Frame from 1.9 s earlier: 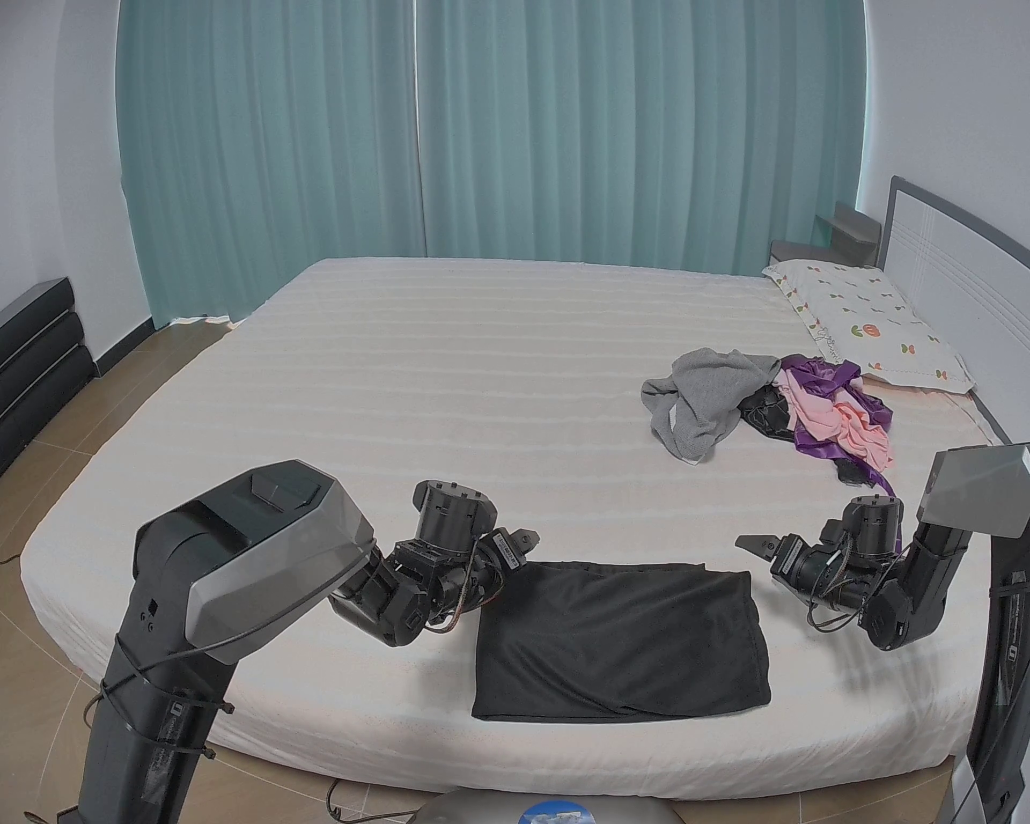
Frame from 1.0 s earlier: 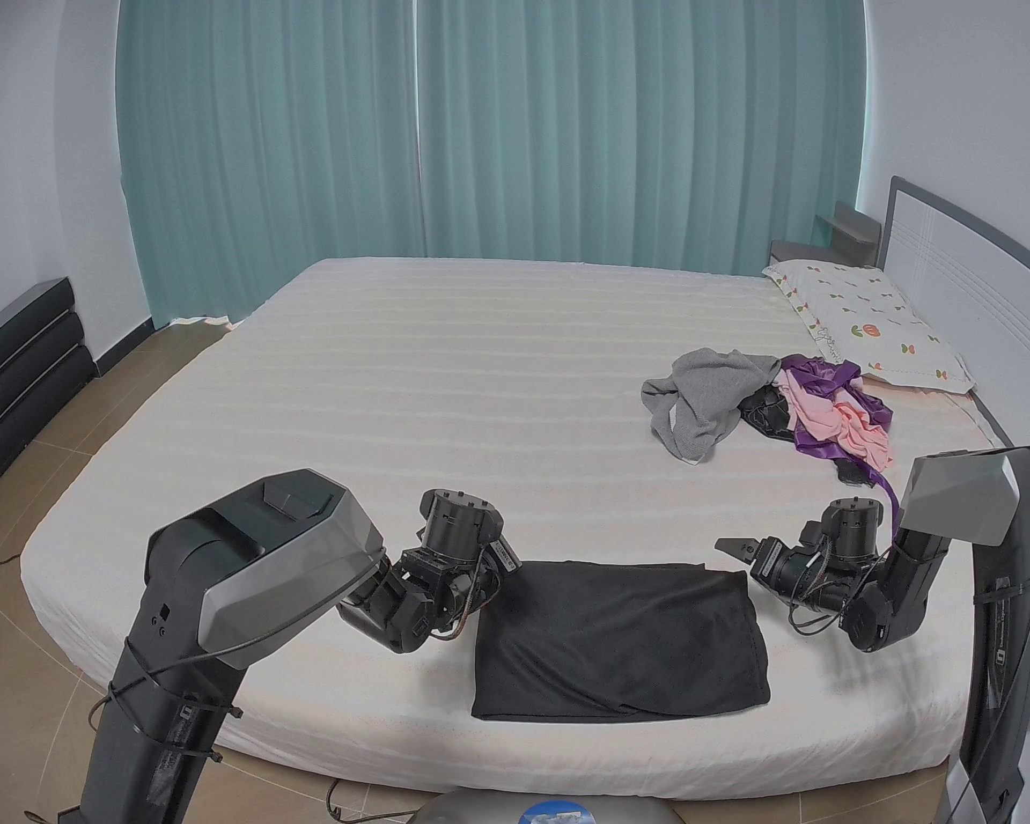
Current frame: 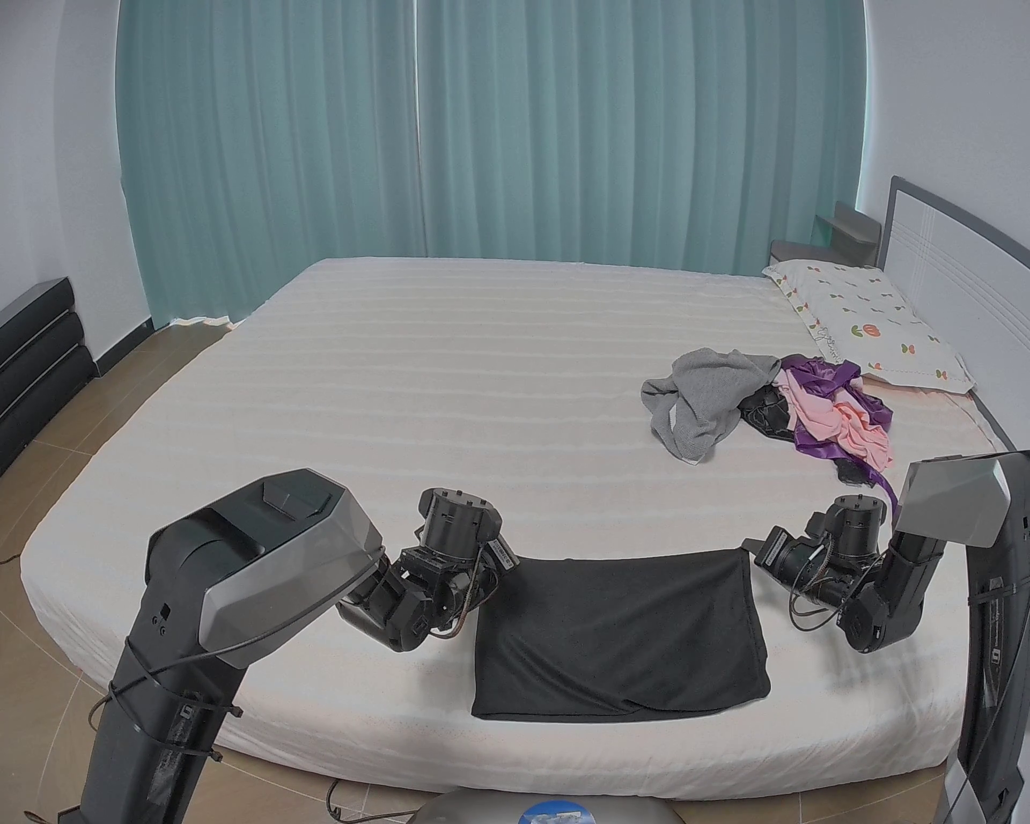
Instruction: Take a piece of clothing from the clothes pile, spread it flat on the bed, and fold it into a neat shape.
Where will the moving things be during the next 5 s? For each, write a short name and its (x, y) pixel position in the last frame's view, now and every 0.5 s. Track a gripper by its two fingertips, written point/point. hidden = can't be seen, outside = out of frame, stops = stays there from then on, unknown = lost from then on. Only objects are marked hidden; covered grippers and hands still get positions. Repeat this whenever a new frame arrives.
black folded garment: (621, 636) (620, 634) (620, 636) (620, 637) (618, 627) (616, 614) (617, 613) (622, 614) (622, 615) (622, 619) (624, 636)
robot's left gripper: (484, 557)/(488, 555) (483, 556)/(486, 553) (452, 577)/(508, 539) (422, 605)/(475, 558) (423, 623)/(475, 572) stops
robot's right gripper: (745, 544)/(747, 546) (749, 543)/(751, 545) (734, 531)/(770, 562) (747, 567)/(783, 598) (748, 625)/(787, 637) (730, 636)/(769, 644) (755, 650)/(757, 651) (770, 651)/(772, 651) (755, 647)/(791, 651) (746, 571)/(783, 592) (719, 547)/(753, 575)

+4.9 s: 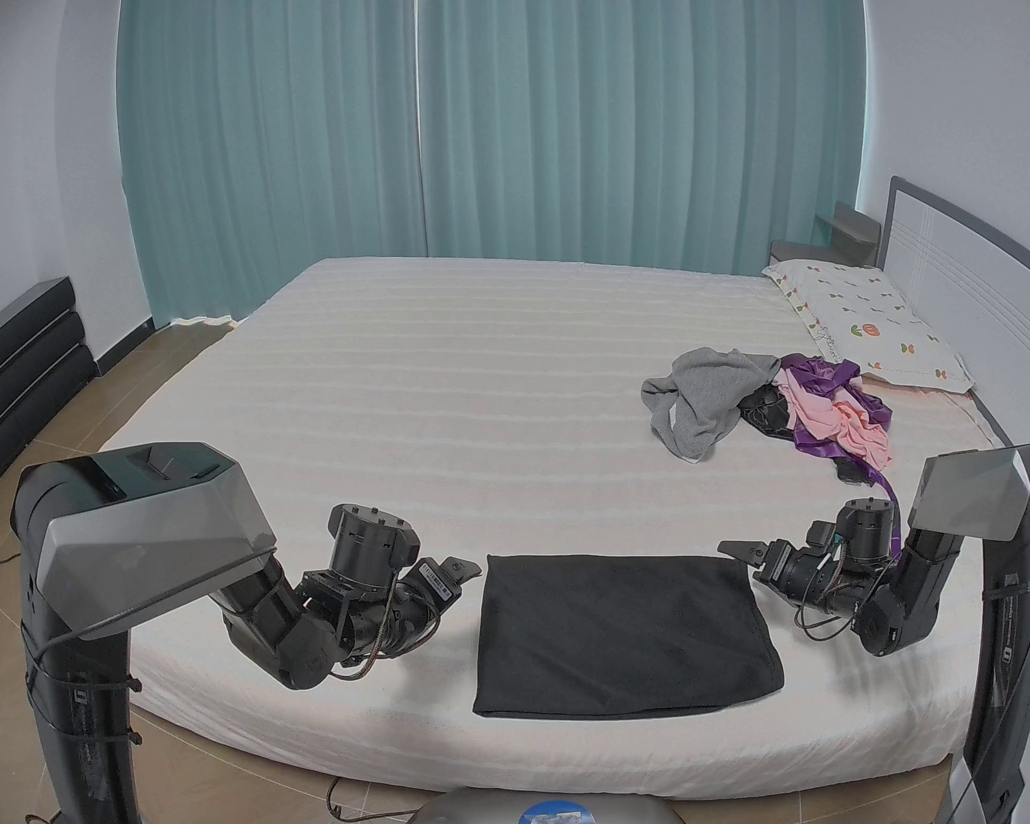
black folded garment: (624, 636) (624, 639) (625, 638) (626, 636) (626, 636) (627, 637) (627, 628) (625, 616) stops
robot's left gripper: (423, 623)/(475, 572) (424, 622)/(475, 571) (424, 622)/(475, 571) (425, 621)/(476, 570) (424, 622)/(476, 570) (426, 622)/(477, 571) (426, 622)/(478, 571) (434, 600)/(492, 560) (466, 596)/(528, 569) (483, 598)/(544, 572) (507, 587)/(511, 585)
robot's right gripper: (722, 547)/(756, 575) (718, 551)/(751, 578) (741, 558)/(743, 560) (748, 552)/(749, 554) (753, 552)/(755, 554) (744, 551)/(762, 567) (745, 541)/(777, 573) (746, 541)/(778, 574) (744, 546)/(776, 578) (744, 541)/(776, 572) (754, 532)/(784, 565)

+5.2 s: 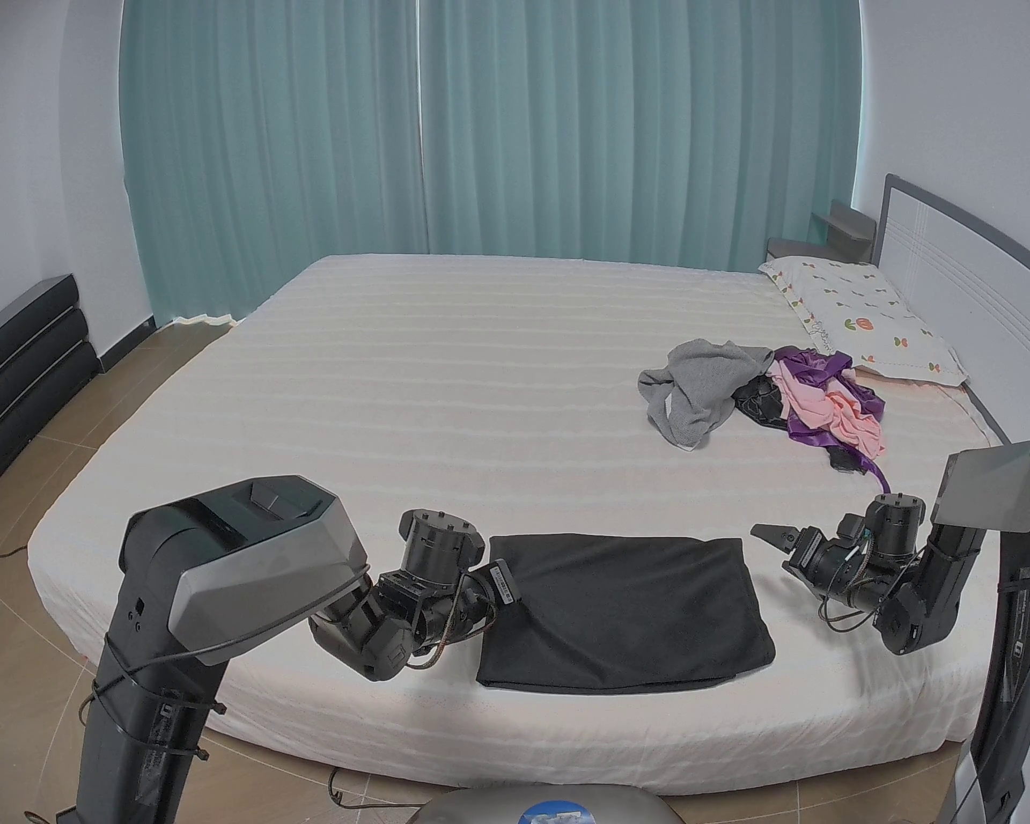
black folded garment: (621, 613) (620, 613) (620, 612) (611, 606) (603, 600) (597, 596) stops
robot's left gripper: (500, 585)/(504, 583) (498, 580)/(502, 578) (493, 574)/(496, 572) (482, 568)/(486, 566) (476, 565)/(479, 563) (469, 562)/(472, 559) (465, 556)/(468, 554) (466, 555)/(469, 553) (448, 571)/(488, 543) (430, 579)/(480, 537) (388, 589)/(439, 543)
robot's right gripper: (754, 531)/(784, 565) (753, 534)/(783, 567) (750, 539)/(781, 572) (750, 541)/(781, 575) (750, 541)/(781, 575) (750, 541)/(781, 575) (750, 541)/(780, 575) (744, 543)/(775, 576) (742, 547)/(774, 580) (740, 553)/(772, 585) (734, 555)/(768, 585)

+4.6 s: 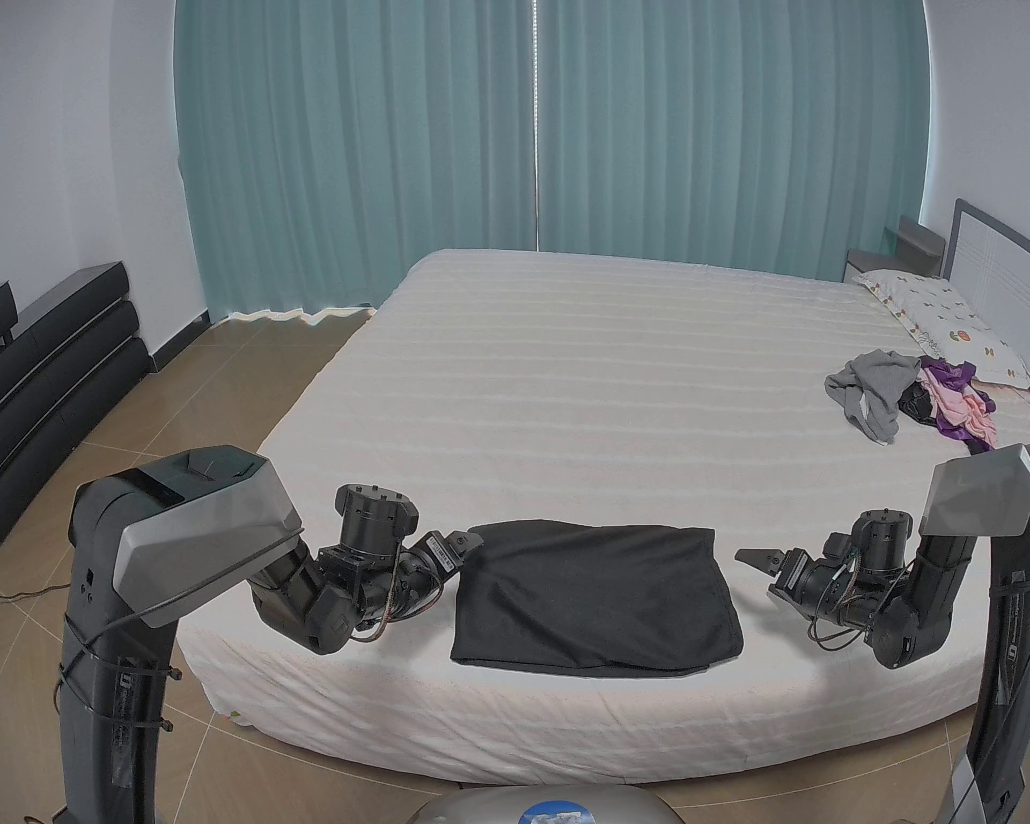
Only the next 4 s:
robot's left gripper: (425, 584)/(476, 542) (374, 582)/(426, 537) (268, 506)/(327, 456) (92, 499)/(152, 465) outside/(16, 547) outside outside/(23, 647) (28, 674)/(94, 702) (51, 685)/(124, 728)
robot's right gripper: (738, 555)/(771, 587) (734, 550)/(768, 579) (790, 488)/(826, 517) (899, 483)/(927, 502) (937, 626)/(964, 605) (949, 723)/(1005, 660) (982, 678)/outside (955, 706)/(1013, 665) (962, 699)/(1020, 655)

